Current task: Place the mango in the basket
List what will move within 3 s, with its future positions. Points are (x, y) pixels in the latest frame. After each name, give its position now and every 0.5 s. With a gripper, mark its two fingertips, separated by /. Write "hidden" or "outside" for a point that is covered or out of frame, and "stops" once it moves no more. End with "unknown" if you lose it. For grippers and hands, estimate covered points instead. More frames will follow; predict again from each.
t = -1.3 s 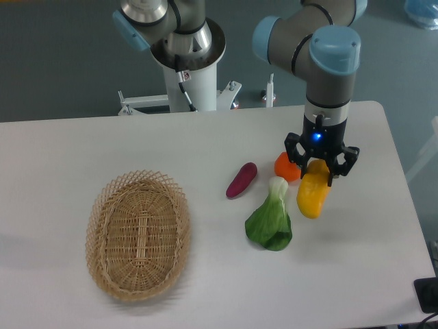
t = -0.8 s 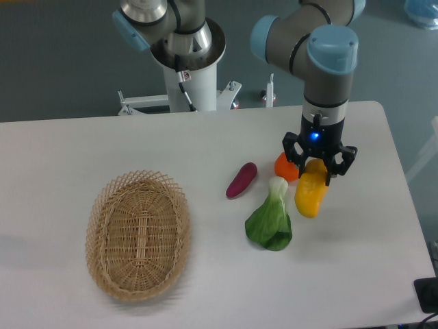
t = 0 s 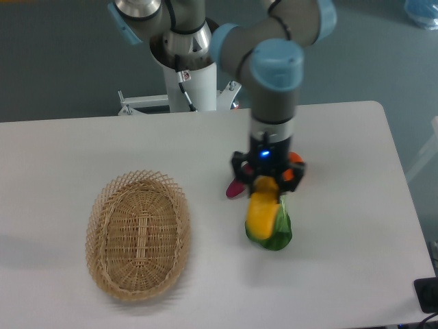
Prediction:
yellow mango: (263, 208) (190, 221) (150, 233) (143, 238) (144, 238) stops
gripper: (277, 201)/(253, 197) (194, 210)/(172, 206) (157, 229)/(137, 223) (157, 232)/(138, 226) (163, 234)/(130, 223) (186, 231)/(147, 222) (228, 220)/(188, 212)

